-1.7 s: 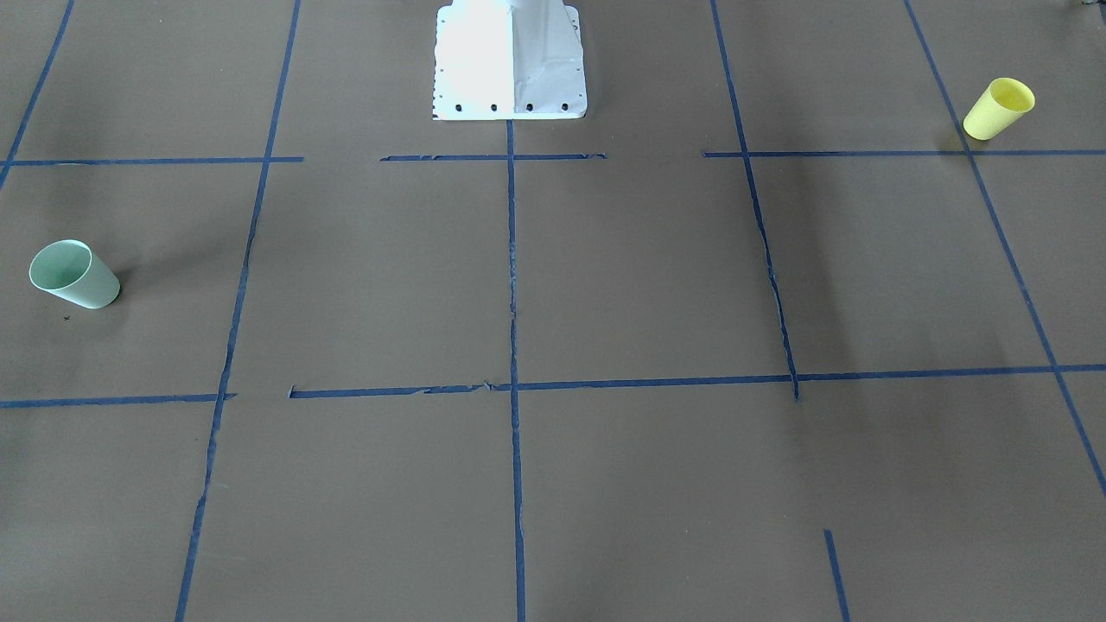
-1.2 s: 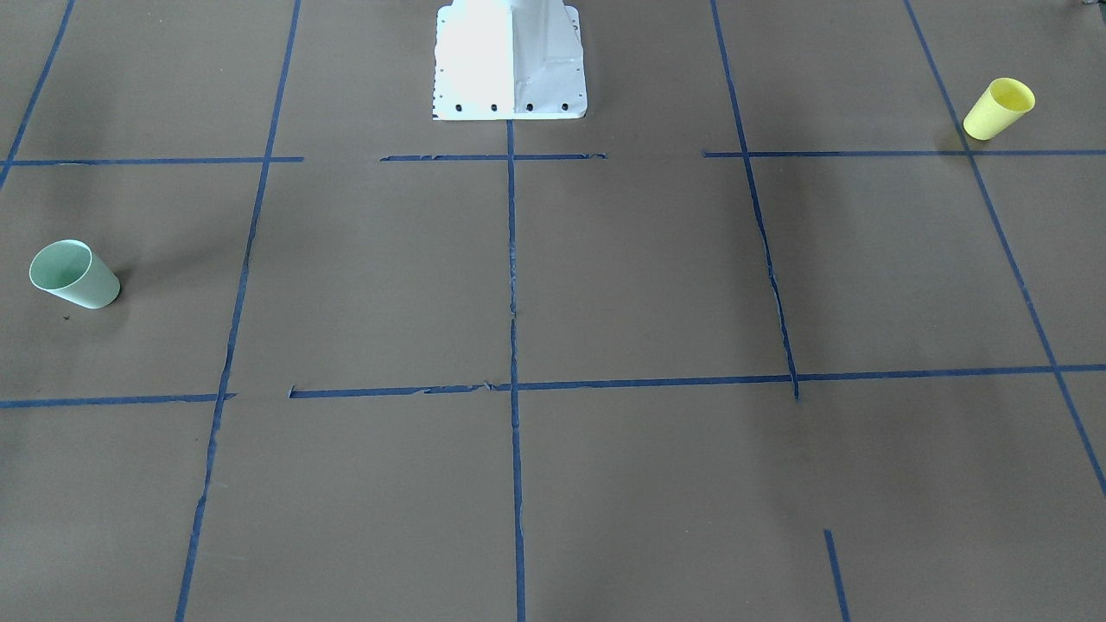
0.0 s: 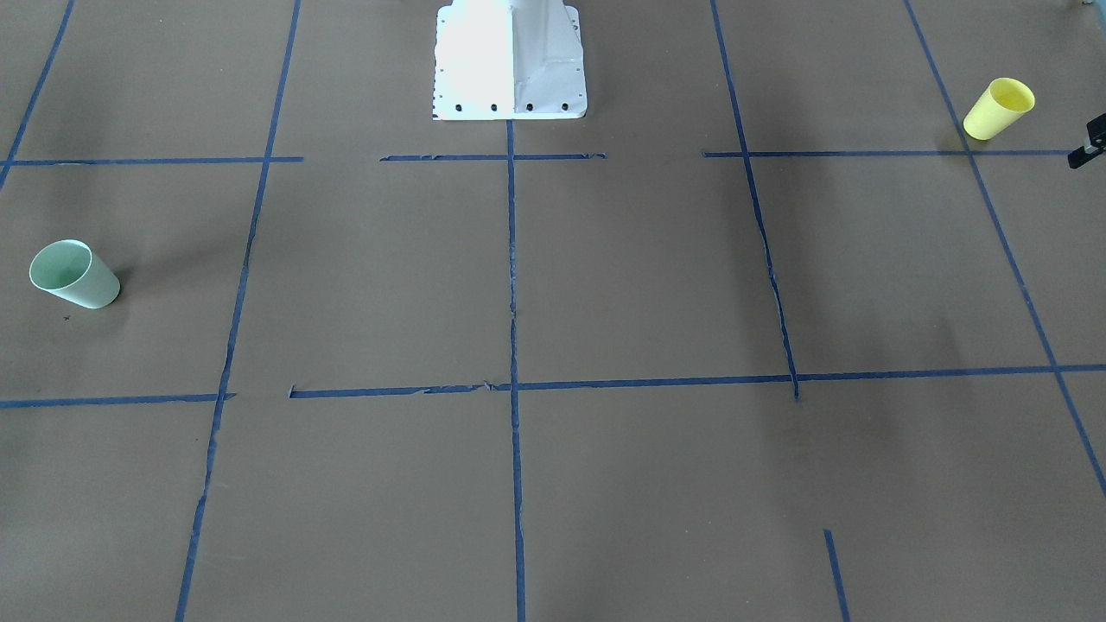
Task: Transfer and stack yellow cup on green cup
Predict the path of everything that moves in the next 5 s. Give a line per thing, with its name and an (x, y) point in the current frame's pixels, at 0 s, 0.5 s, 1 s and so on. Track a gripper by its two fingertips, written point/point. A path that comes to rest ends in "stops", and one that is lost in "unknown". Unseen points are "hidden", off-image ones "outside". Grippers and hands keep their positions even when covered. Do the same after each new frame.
robot's left gripper: outside/(1071, 165) (1068, 181)/(1014, 173) (1011, 189)/(960, 196) (1003, 208)/(951, 228) (1010, 210)/(967, 248) (993, 175)/(974, 226) (996, 128)/(1004, 181) (989, 110)/(1013, 155) (964, 102)/(991, 143) (959, 103)/(987, 142) (971, 101)/(999, 138)

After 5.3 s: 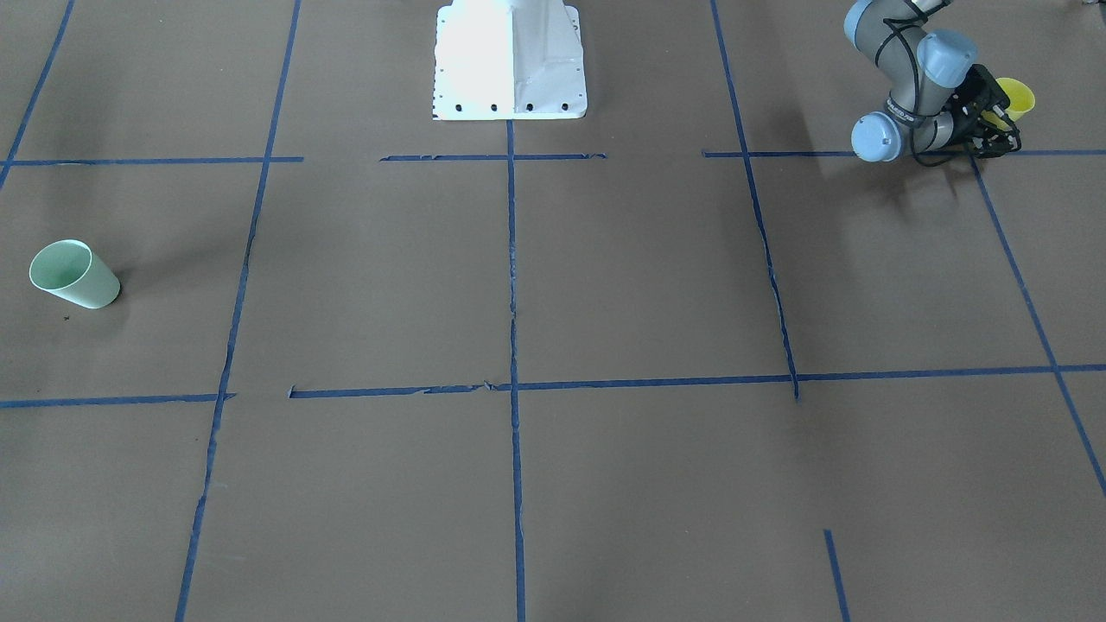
yellow cup: (997, 109) (1033, 89) (1055, 116) (1070, 166) (945, 258) (809, 309) (648, 275) (560, 225) (530, 190) (512, 165) (493, 141)
robot's left gripper: (986, 97)/(1015, 134) (1013, 95)/(1033, 122) (1061, 81)/(1073, 113) (1063, 161)/(1059, 200) (966, 266)/(941, 301) (837, 343)/(792, 361) (656, 324)/(609, 311) (567, 265)/(532, 235) (528, 223)/(502, 188) (502, 194)/(480, 158) (493, 179)/(471, 142)
robot's right gripper: outside outside outside outside (21, 193)/outside (60, 206)/outside (171, 215)/(107, 248) (325, 186)/(267, 222) (427, 142)/(371, 179) (470, 130)/(414, 165) (486, 139)/(430, 170)

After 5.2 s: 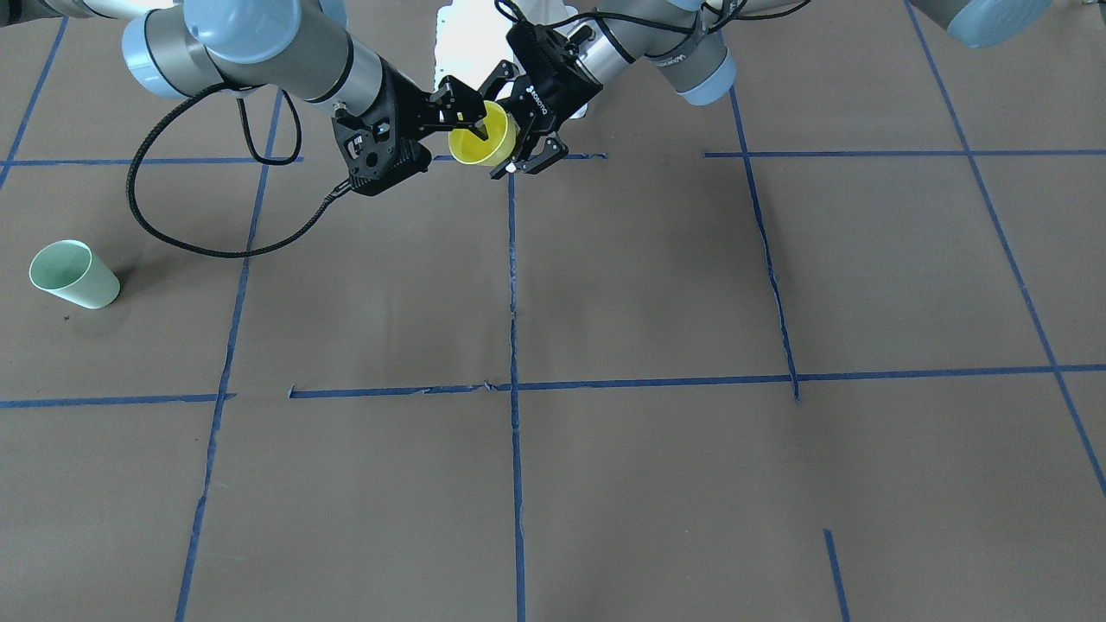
yellow cup: (487, 133) (487, 135) (486, 137) (485, 138) (477, 150) (455, 187) (380, 225) (197, 267) (70, 290) (50, 272) (31, 255)
robot's left gripper: (490, 176)/(469, 139) (487, 173)/(465, 136) (481, 172)/(457, 132) (490, 181)/(453, 132) (487, 177)/(450, 127) (485, 173)/(448, 123) (482, 168)/(445, 116) (482, 167)/(442, 114) (483, 171)/(439, 118) (516, 207)/(464, 162) (612, 260)/(552, 226)
robot's right gripper: (490, 137)/(434, 168) (494, 133)/(444, 160) (489, 139)/(456, 156) (475, 147)/(469, 150) (472, 157)/(467, 160) (460, 190)/(458, 190) (379, 248)/(377, 248) (191, 304)/(188, 304) (20, 281)/(17, 281) outside outside

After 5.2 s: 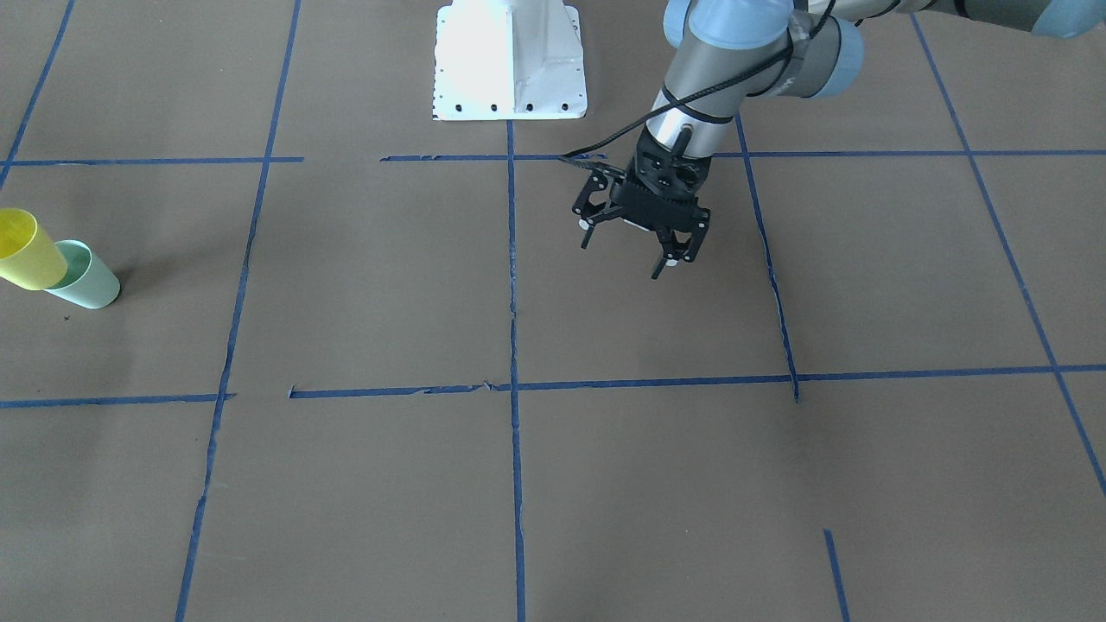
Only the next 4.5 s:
yellow cup: (24, 249) (31, 244) (41, 246) (57, 262) stops
robot's left gripper: (651, 273)/(587, 245) (724, 284)/(656, 268) (732, 286)/(664, 271) (757, 291)/(689, 277) (882, 308)/(811, 288) (1103, 305)/(1023, 282) outside outside outside outside
robot's right gripper: outside (10, 243)/(7, 243) (20, 240)/(12, 239) (48, 236)/outside outside outside outside stops

